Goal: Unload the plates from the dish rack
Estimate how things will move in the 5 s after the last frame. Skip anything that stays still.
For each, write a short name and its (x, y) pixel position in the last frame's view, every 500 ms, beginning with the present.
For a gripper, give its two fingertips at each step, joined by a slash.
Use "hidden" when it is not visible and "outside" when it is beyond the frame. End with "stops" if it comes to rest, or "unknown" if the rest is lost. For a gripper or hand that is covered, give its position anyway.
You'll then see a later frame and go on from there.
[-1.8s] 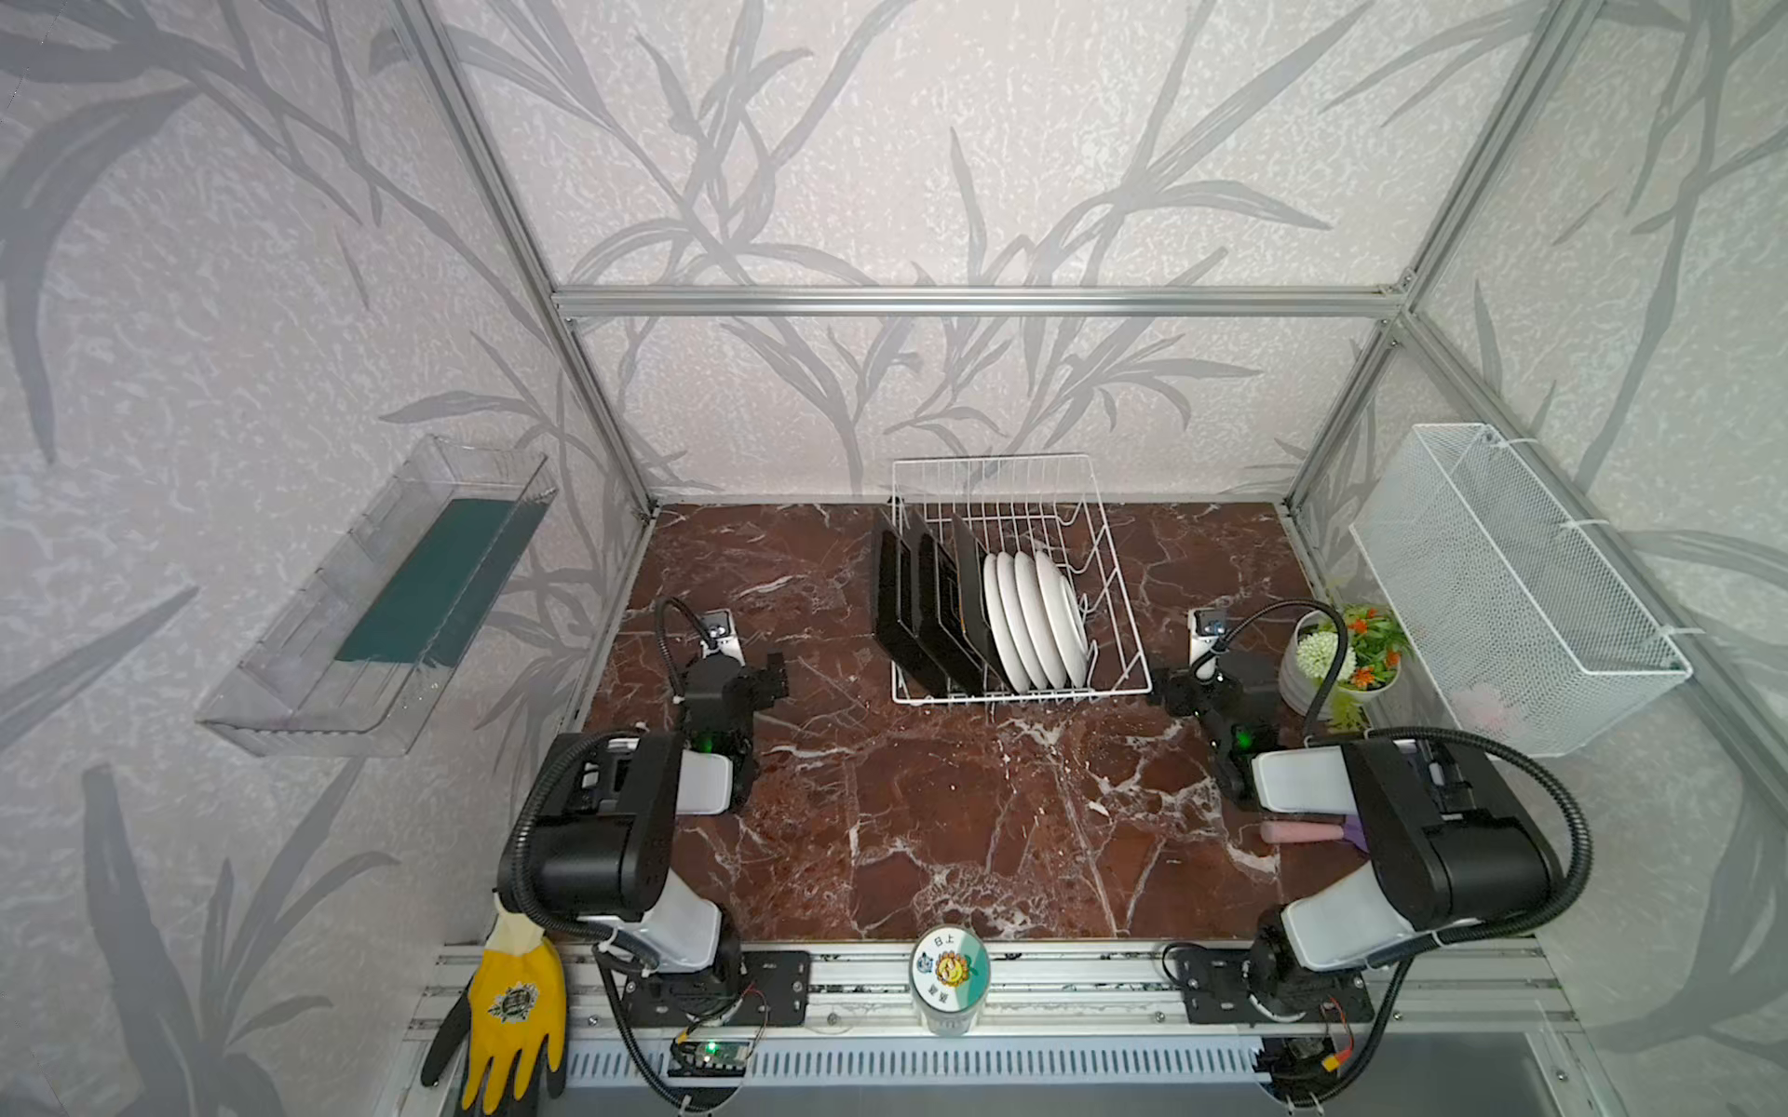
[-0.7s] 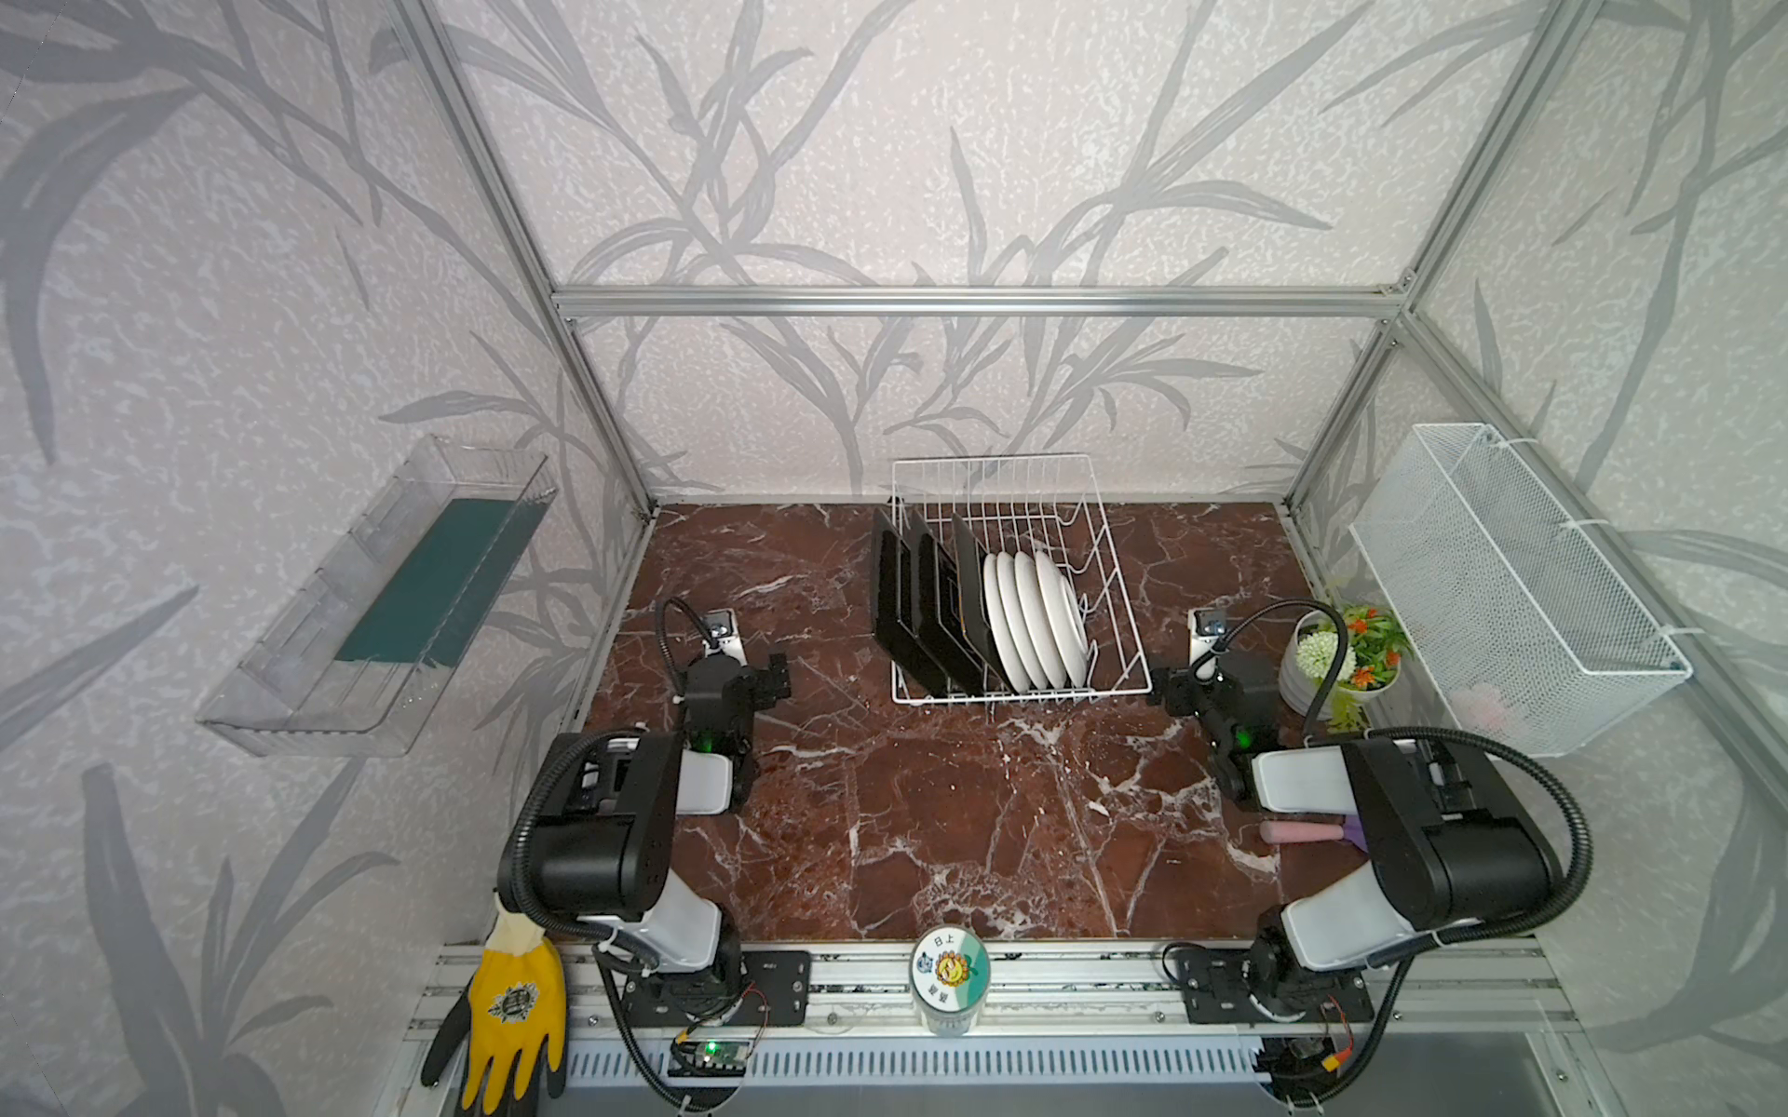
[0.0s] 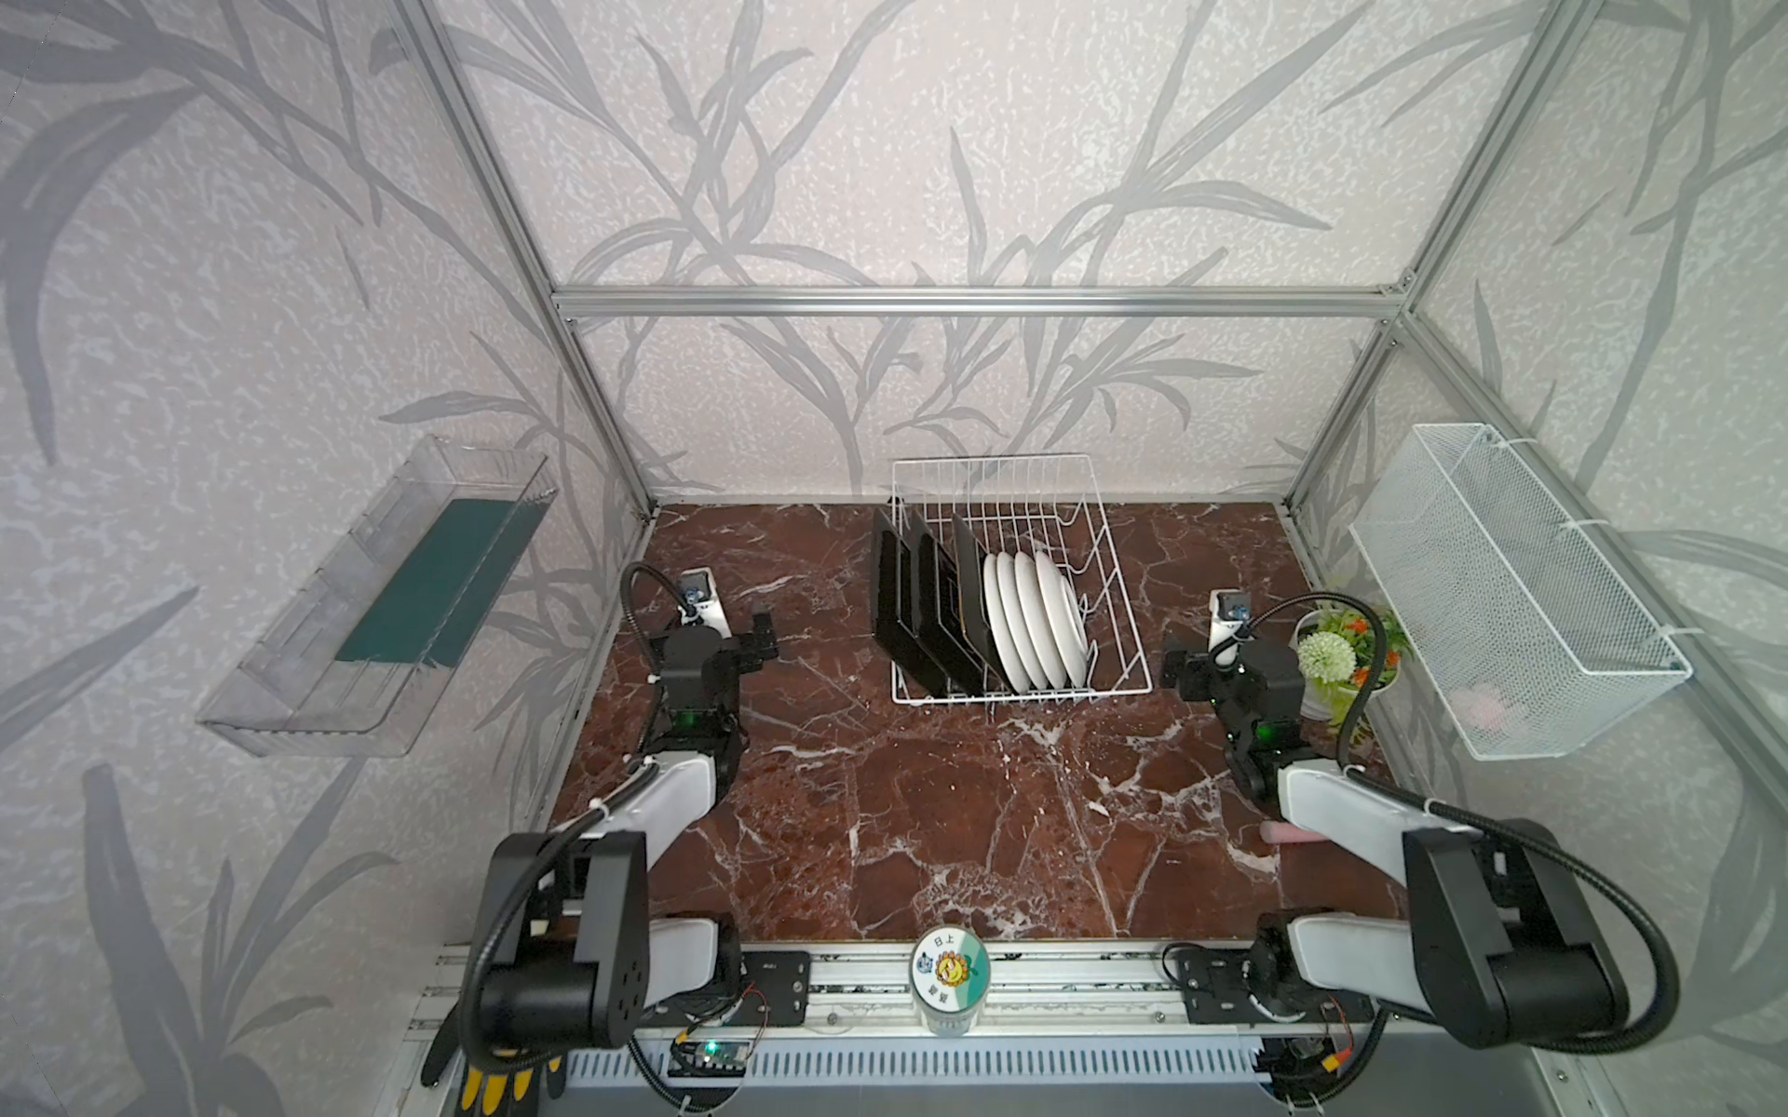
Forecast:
robot's left gripper: (678, 615)/(750, 602) (673, 528)/(754, 522) (721, 573)/(795, 560) (787, 590)/(855, 581) (833, 585)/(882, 575) (857, 596)/(898, 589) (875, 591)/(907, 584) (886, 585)/(906, 579) (889, 583)/(903, 579) stops
robot's right gripper: (1168, 634)/(1240, 632) (1188, 601)/(1265, 601) (1165, 609)/(1235, 597) (1126, 620)/(1192, 595) (1119, 637)/(1189, 608) (1113, 638)/(1182, 610) (1120, 640)/(1192, 613) stops

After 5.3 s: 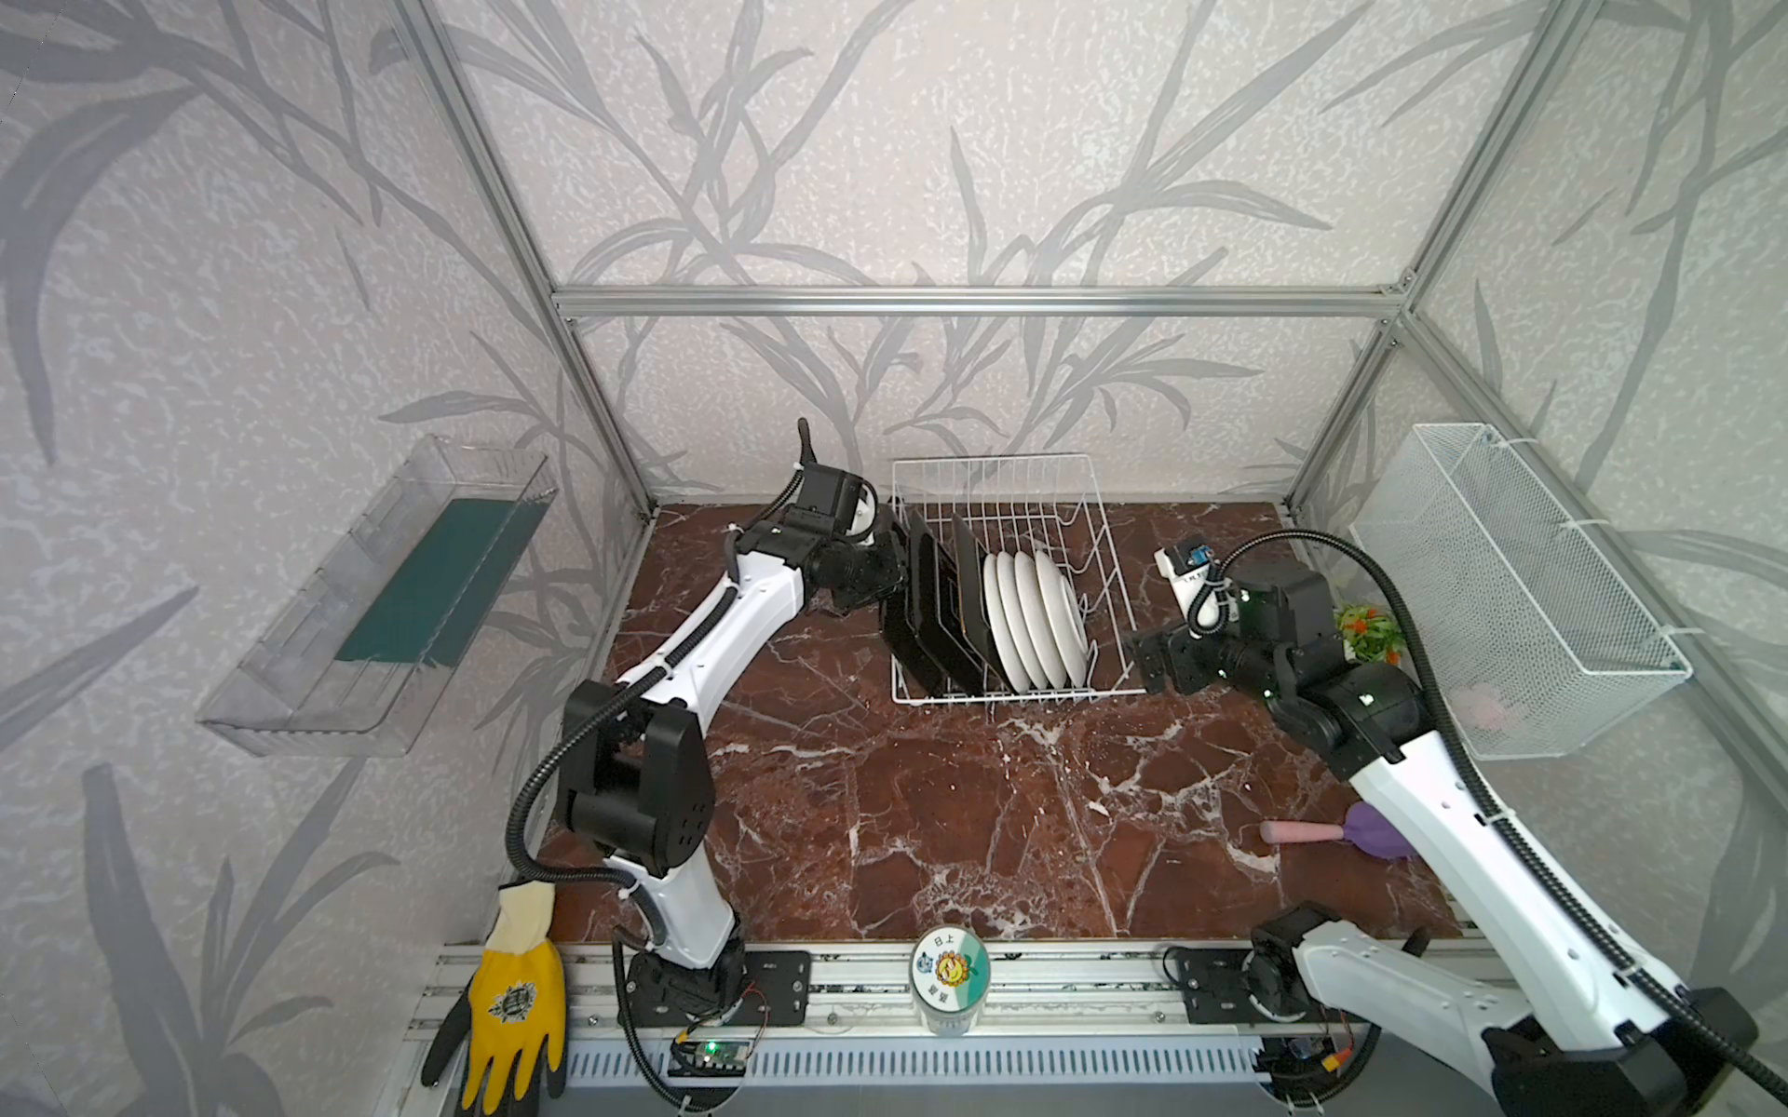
square floral plate: (913, 603) (911, 601) (906, 593) (895, 579) (871, 557) (854, 535) (836, 513) (842, 517) (886, 540) (924, 550) (931, 549)
robot's left gripper: (902, 581)/(909, 577) (900, 580)/(907, 576) (896, 575)/(903, 572) (890, 556)/(898, 552) (868, 540)/(876, 537) (858, 529)/(866, 527) (836, 508)/(846, 509) (835, 527)/(844, 532) (887, 570)/(894, 579) (914, 580)/(918, 590) (926, 573)/(928, 583)
robot's right gripper: (1122, 639)/(1193, 605) (1098, 647)/(1160, 608) (1089, 645)/(1149, 605) (1088, 639)/(1149, 601) (1088, 638)/(1150, 601) (1088, 637)/(1150, 602) (1080, 616)/(1143, 595) (1075, 575)/(1136, 577) (1056, 537)/(1109, 556) (1041, 518)/(1088, 544) (1027, 500)/(1063, 529)

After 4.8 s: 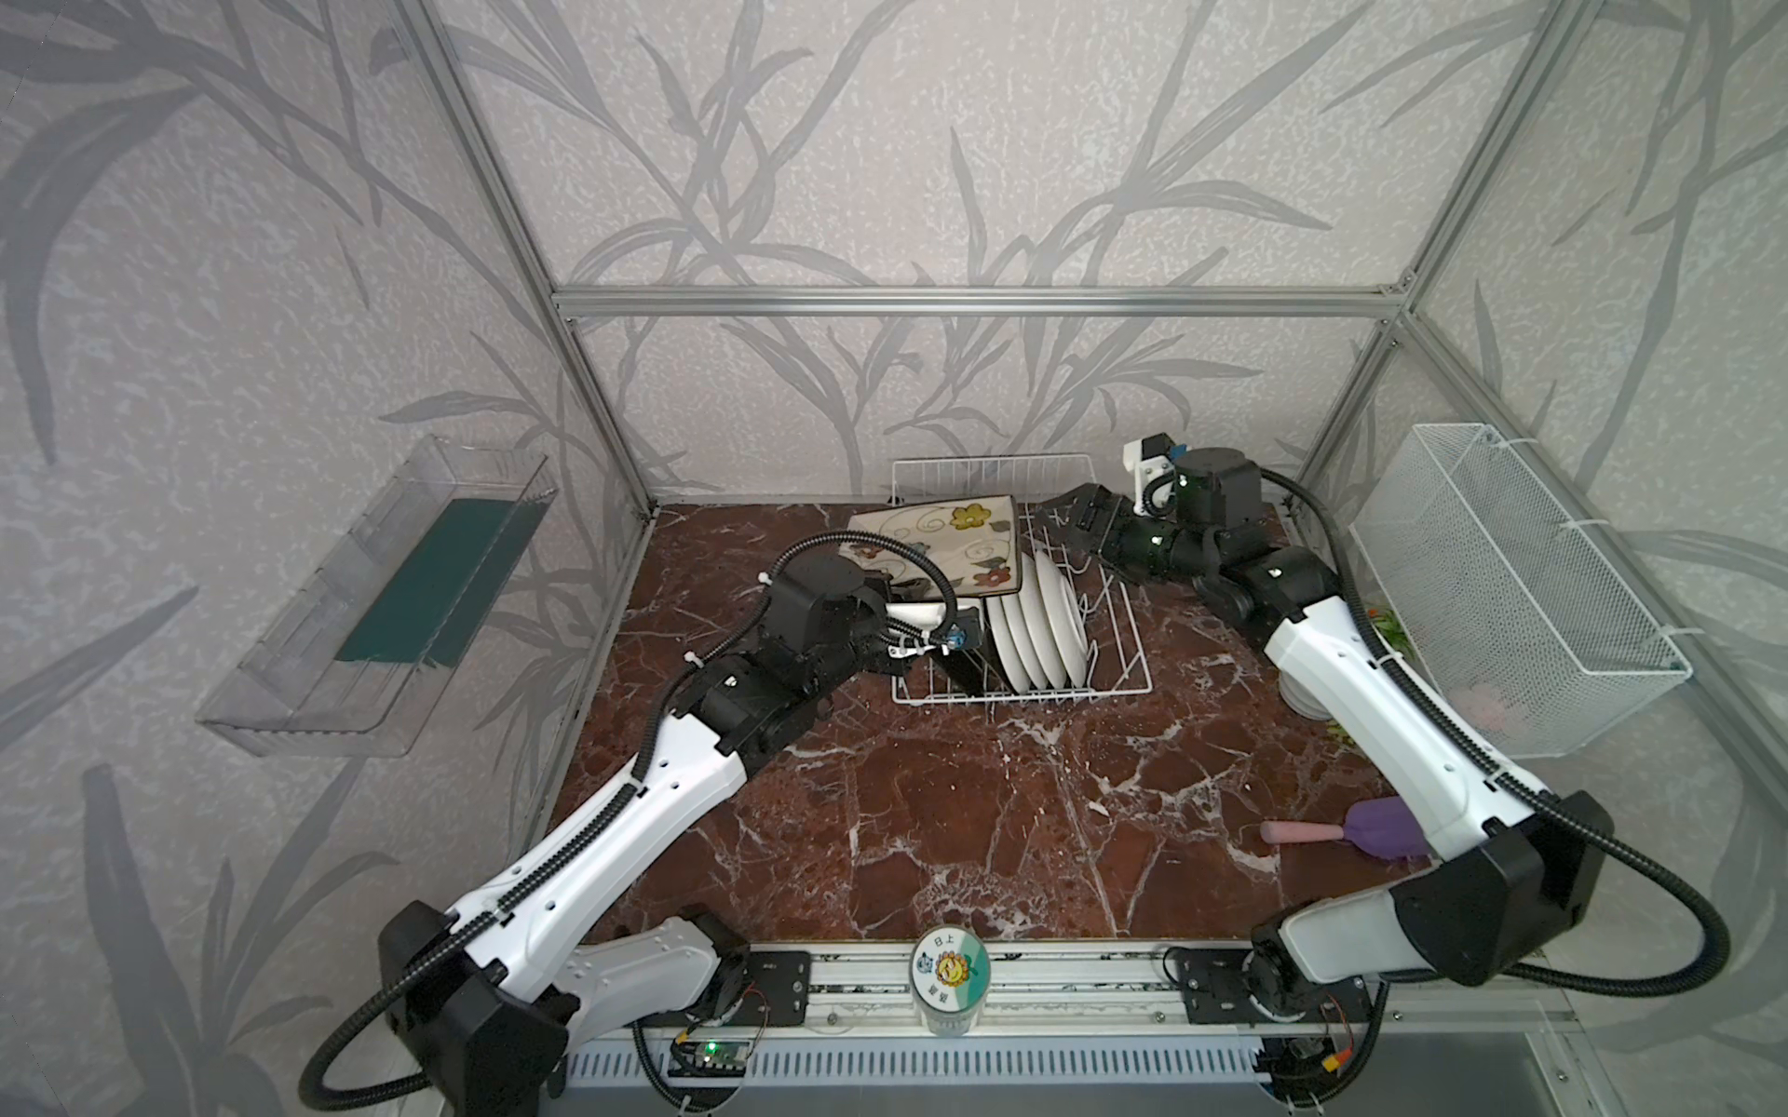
square floral plate: (930, 550) (932, 546) (933, 544) (933, 543) (933, 542) (944, 540) (958, 538) (969, 529) (975, 512) stops
robot's left gripper: (922, 581)/(924, 591) (928, 571)/(930, 581) (932, 578)/(933, 587) (932, 580)/(933, 590) (931, 577)/(932, 587) (927, 544)/(938, 593) (904, 522)/(931, 593) (855, 513)/(905, 581) (750, 448)/(842, 492) (801, 488)/(867, 499) (868, 527)/(909, 518)
robot's right gripper: (1035, 510)/(1077, 539) (998, 509)/(1030, 534) (983, 519)/(1004, 535) (979, 533)/(992, 543) (982, 529)/(988, 536) (989, 525)/(993, 532) (1003, 517)/(1007, 524) (1033, 512)/(1036, 519) (1036, 492)/(1038, 498) stops

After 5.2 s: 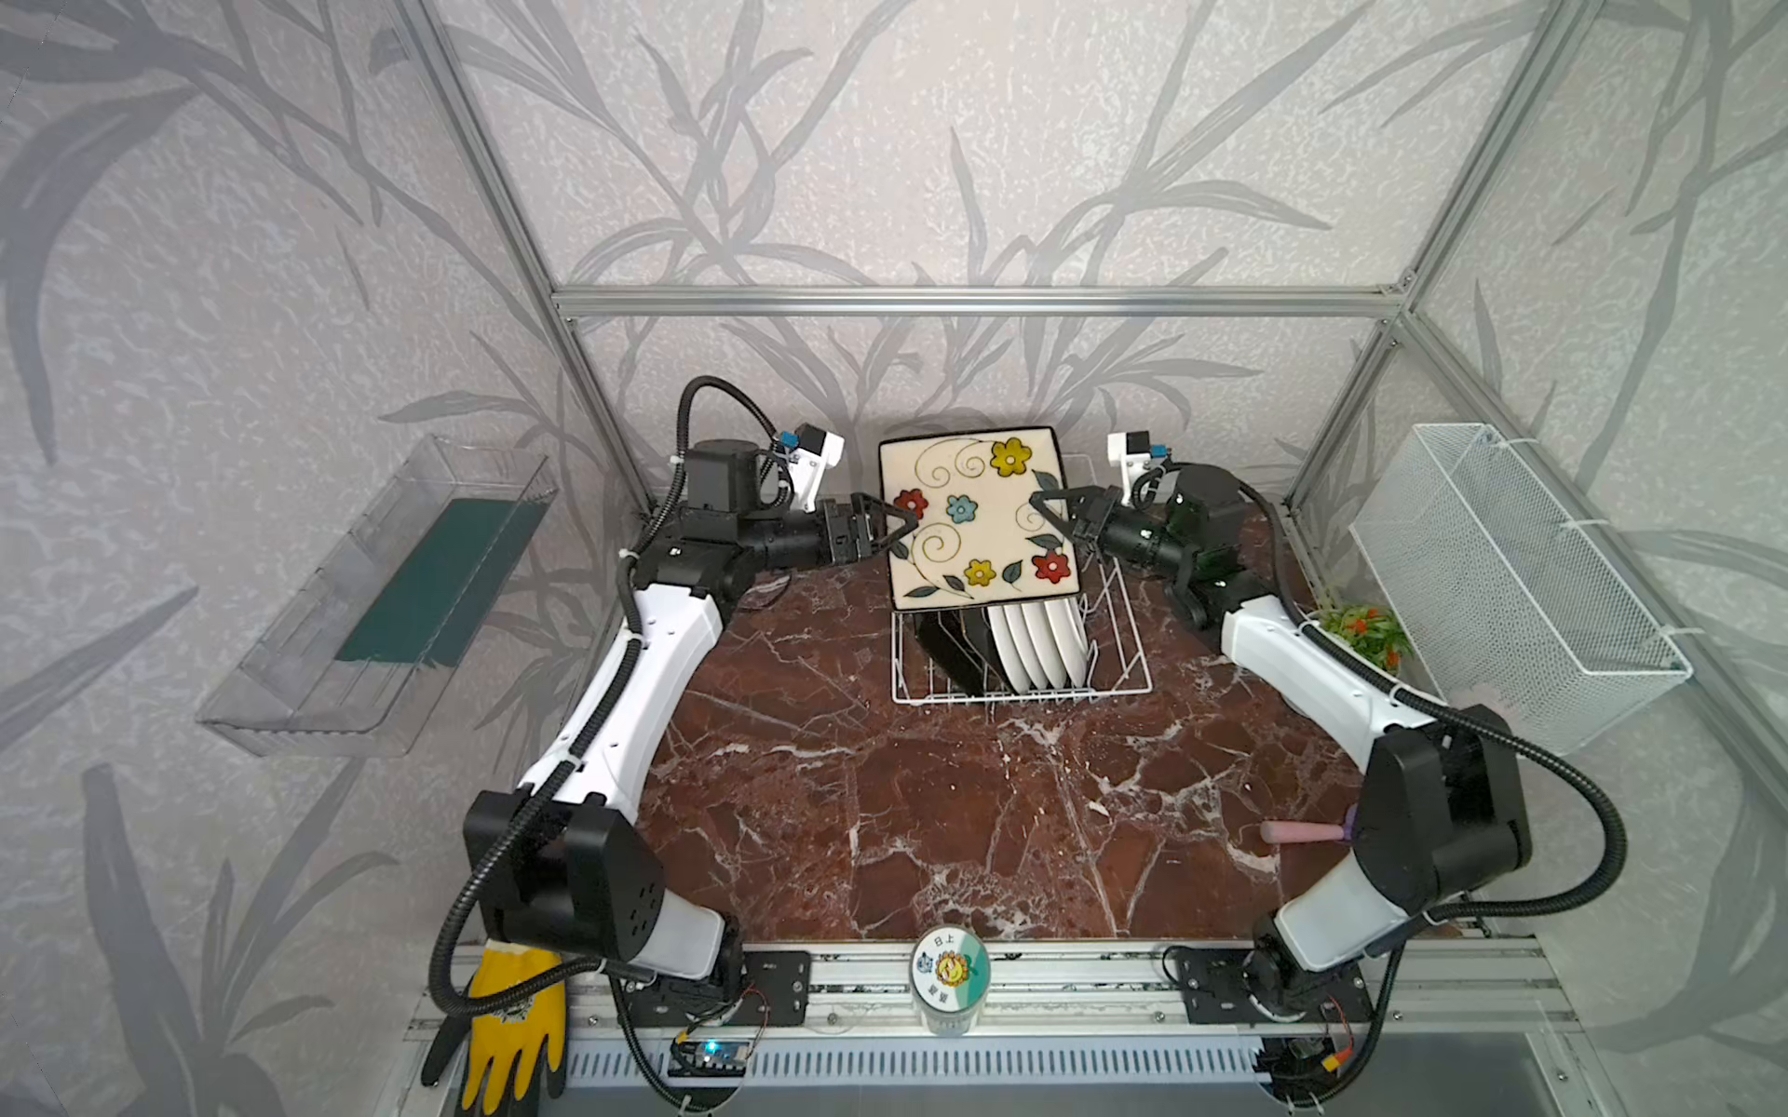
square floral plate: (978, 519) (969, 519) (975, 514) (977, 512) (979, 513) (979, 514) (966, 505) (946, 491) (897, 478) (824, 496) (792, 530)
robot's left gripper: (878, 533)/(916, 521) (919, 535)/(940, 529) (928, 526)/(934, 524) (930, 523)/(934, 520) (932, 522)/(936, 519) (930, 519)/(934, 516) (929, 518)/(933, 515) (903, 497)/(909, 495) (852, 479)/(860, 478) (773, 497)/(782, 495) (746, 544)/(756, 542)
robot's right gripper: (1033, 494)/(1035, 498) (1024, 495)/(1026, 498) (1028, 490)/(1029, 493) (1029, 492)/(1030, 496) (1029, 489)/(1031, 498) (1030, 479)/(1035, 500) (1033, 483)/(1048, 506) (1050, 514)/(1078, 518) (1040, 563)/(1073, 547) (1022, 596)/(1066, 557) (1002, 605)/(1049, 564)

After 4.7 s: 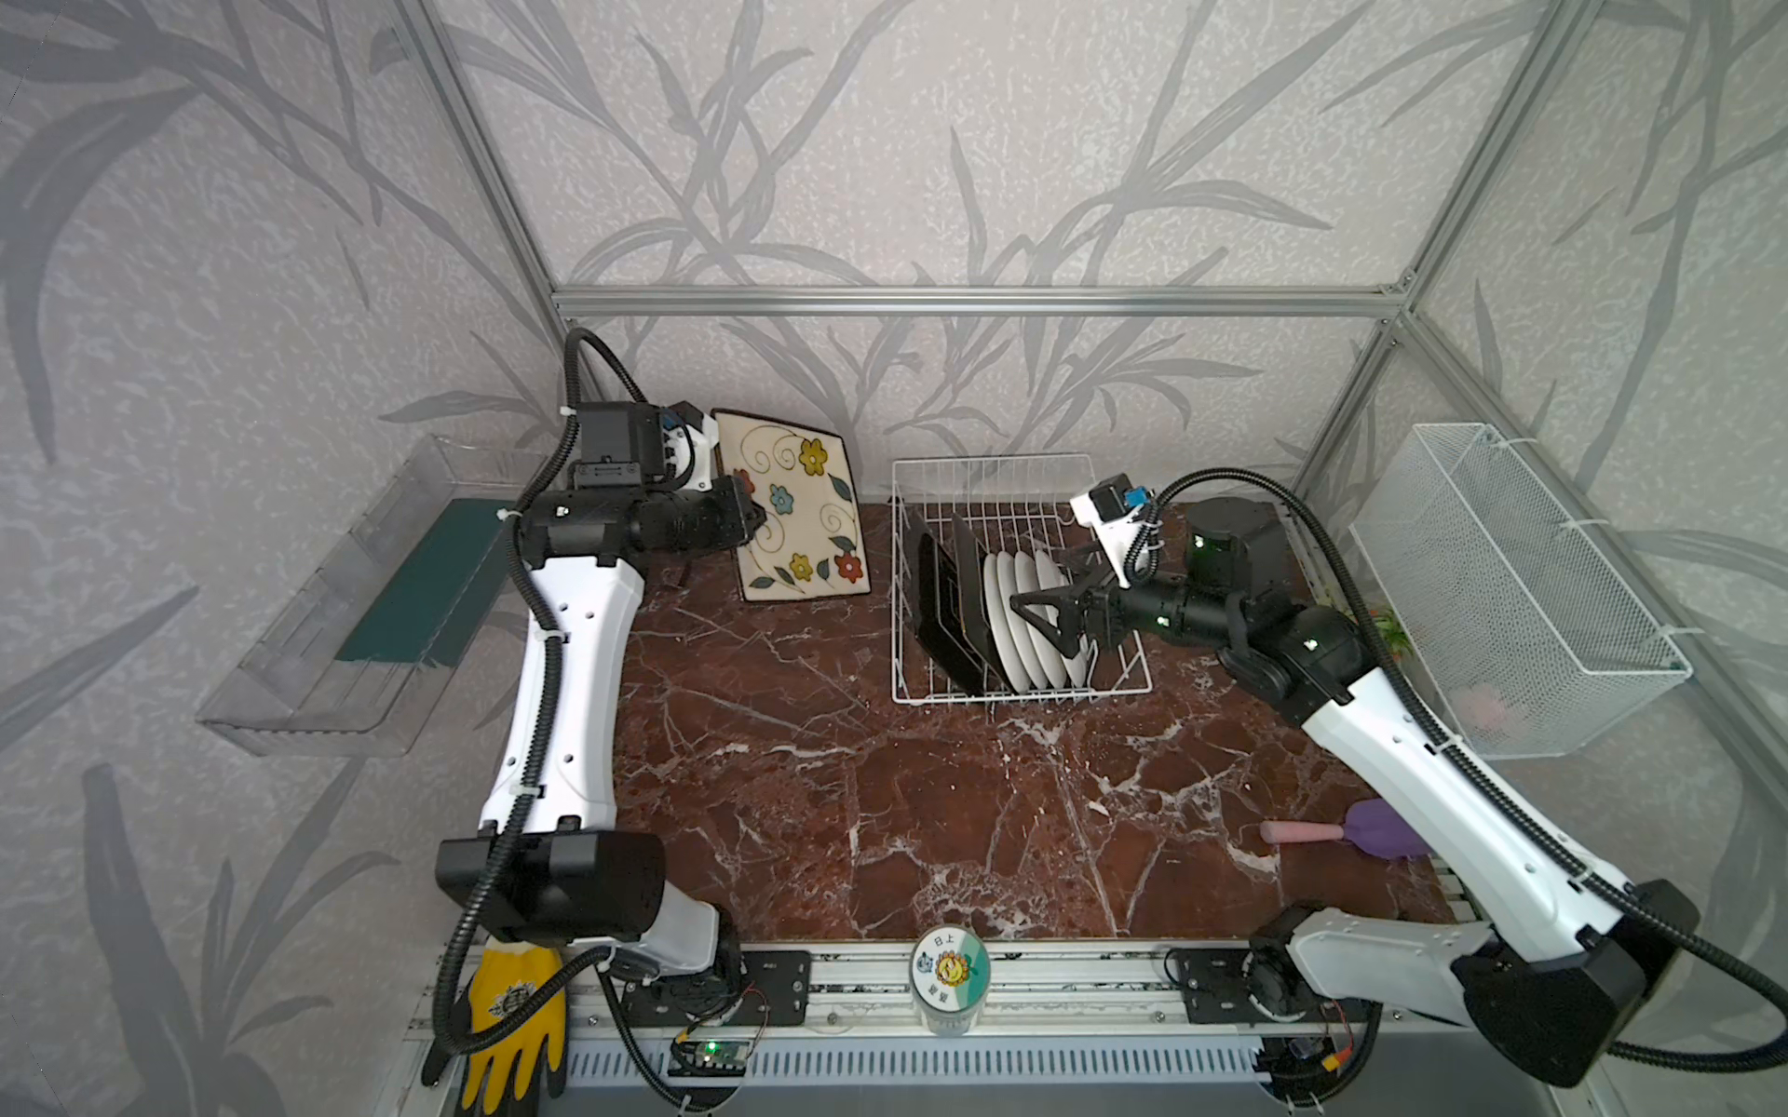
square floral plate: (793, 508) (792, 545) (792, 571) (797, 581) (801, 589) (800, 597) (799, 604) (799, 606) (794, 611) stops
robot's left gripper: (755, 515)/(764, 513) (745, 548)/(755, 547) (756, 576)/(765, 574) (763, 581)/(771, 579) (773, 596)/(781, 594) (770, 598)/(777, 596) (768, 600)/(775, 597) (770, 598)/(777, 596) (763, 601)/(771, 598) (746, 620)/(759, 615) (747, 627)/(763, 620)

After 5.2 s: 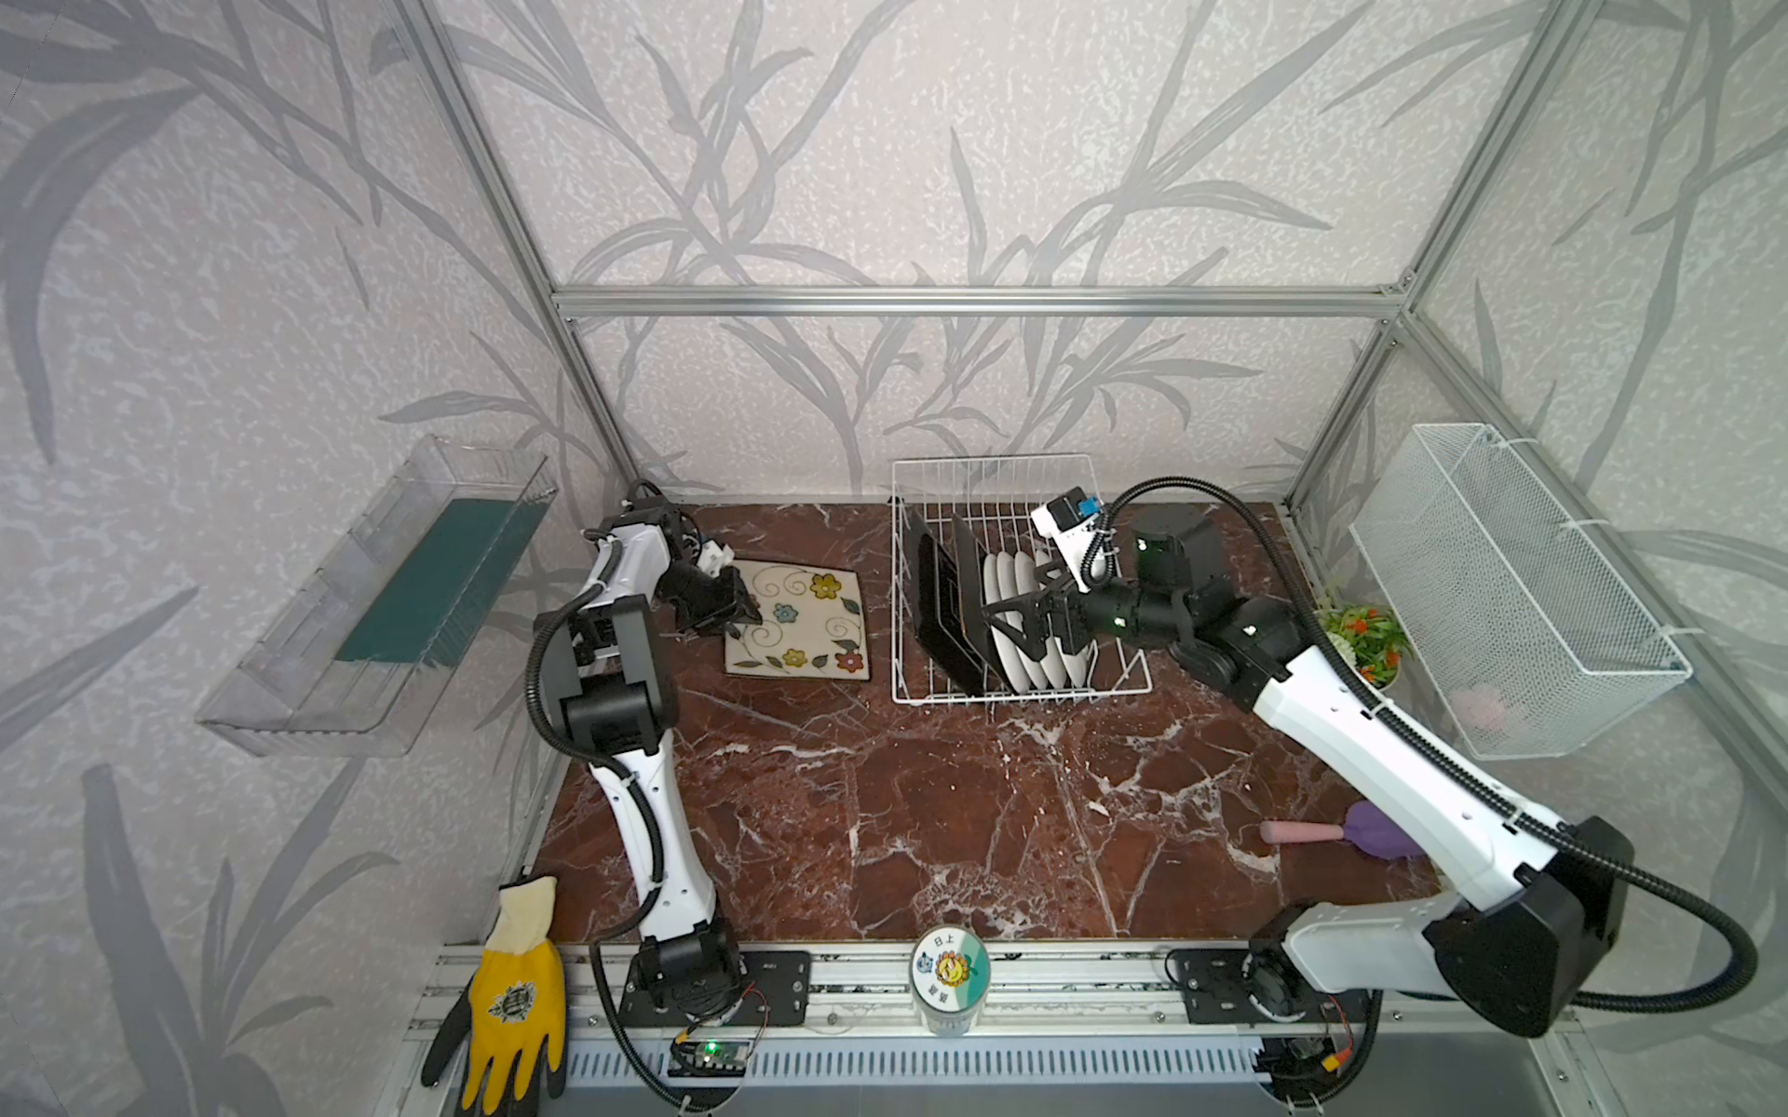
robot's left gripper: (743, 629)/(761, 621) (732, 644)/(751, 636) (733, 640)/(747, 634) (735, 627)/(747, 621) (737, 606)/(763, 594) (769, 538)/(813, 524) (788, 534)/(849, 518) (834, 573)/(894, 563) (857, 597)/(908, 592) (886, 600)/(924, 597) (905, 591)/(936, 587)
robot's right gripper: (983, 613)/(1032, 576) (984, 615)/(1031, 578) (984, 618)/(1032, 580) (985, 619)/(1033, 581) (985, 619)/(1033, 581) (996, 618)/(1045, 579) (1014, 626)/(1068, 589) stops

